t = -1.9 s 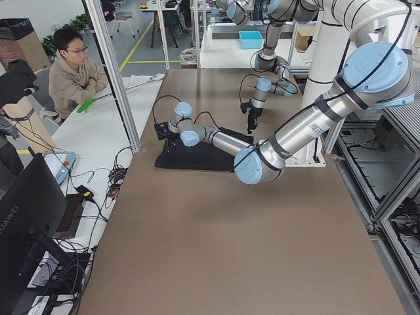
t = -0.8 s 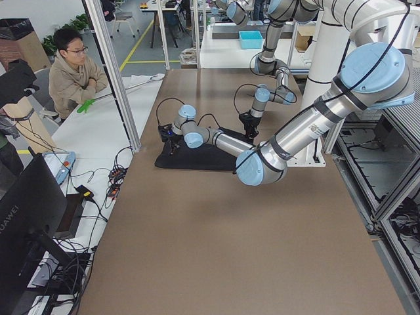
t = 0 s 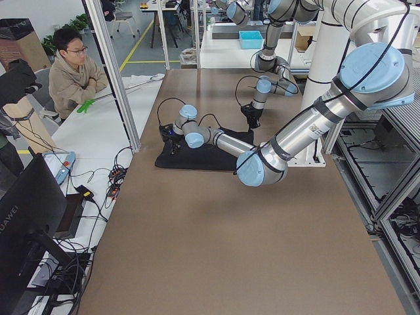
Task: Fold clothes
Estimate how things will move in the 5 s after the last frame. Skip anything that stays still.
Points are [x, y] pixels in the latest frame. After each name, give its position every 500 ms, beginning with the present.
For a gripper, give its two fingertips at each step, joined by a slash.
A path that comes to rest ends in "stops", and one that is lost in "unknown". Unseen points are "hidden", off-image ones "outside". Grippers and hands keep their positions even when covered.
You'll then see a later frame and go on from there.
black shirt: [207, 149] [220, 146] stops
right gripper: [250, 131]/[252, 131] [261, 127]/[263, 127] [260, 128]/[264, 126] [255, 129]/[259, 127] [246, 129]/[250, 128] [237, 130]/[242, 130] [232, 128]/[236, 127] [227, 125]/[230, 124] [217, 127]/[221, 126] [215, 127]/[219, 127] [225, 126]/[228, 125]

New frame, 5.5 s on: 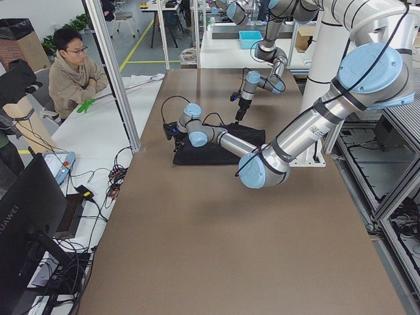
left gripper: [175, 153]/[178, 150] [176, 152]/[180, 149] [178, 150]/[181, 148] [179, 150]/[182, 147] [179, 150]/[182, 148] [192, 153]/[196, 150] [207, 156]/[210, 154] [210, 156]/[213, 154] [214, 157]/[217, 155] [221, 159]/[225, 156] [229, 161]/[232, 158]
right gripper: [235, 125]/[238, 124] [243, 127]/[246, 127] [252, 130]/[254, 130] [257, 132]/[259, 132] [258, 131]/[260, 131] [258, 130]/[260, 130] [257, 129]/[259, 129] [257, 129]/[259, 129] [257, 129]/[259, 129] [259, 127]/[260, 127] [260, 125]/[262, 125]

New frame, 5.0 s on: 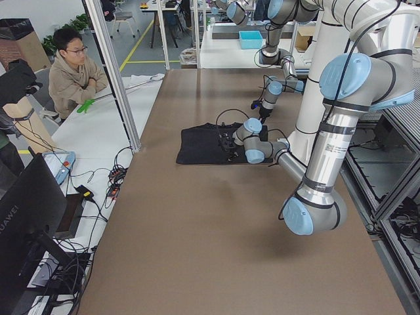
left gripper: [229, 161]/[232, 158] [251, 163]/[253, 160] [270, 164]/[272, 161] [270, 163]/[272, 160] stops

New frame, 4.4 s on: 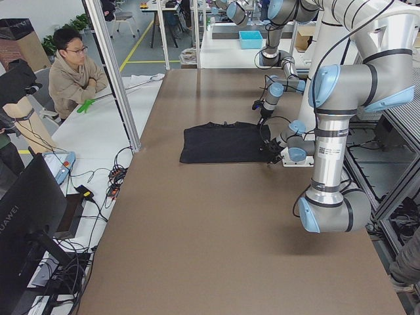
black shirt: [226, 143] [226, 143] [226, 143] [225, 143] [220, 142] [215, 141] [207, 141] [203, 142] [201, 142] [200, 143] [197, 145]
left gripper: [272, 163]/[273, 161] [271, 161]/[272, 159] [270, 159]/[272, 157] [265, 154]/[266, 153] [252, 145]/[253, 144] [233, 141]/[234, 139] [205, 142]/[207, 140] [183, 154]/[185, 152] [173, 159]/[177, 158] [174, 157]/[179, 156] [177, 155]/[181, 153]
right gripper: [259, 127]/[261, 127] [258, 126]/[260, 126] [258, 126]/[260, 126] [254, 123]/[256, 123] [243, 115]/[245, 115] [227, 112]/[229, 112] [205, 115]/[207, 115] [188, 119]/[190, 119] [178, 119]/[181, 119] stops

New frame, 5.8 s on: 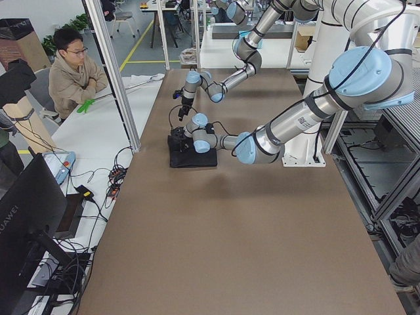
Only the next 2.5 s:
left gripper: [180, 152]/[184, 150] [165, 162]/[171, 161] [150, 172]/[157, 172] [132, 195]/[138, 195] [126, 238]/[131, 238] [120, 280]/[124, 282]
right gripper: [179, 120]/[182, 121] [178, 118]/[181, 119] [178, 115]/[180, 116] [178, 100]/[180, 101] [186, 84]/[188, 84] [195, 67]/[197, 68]

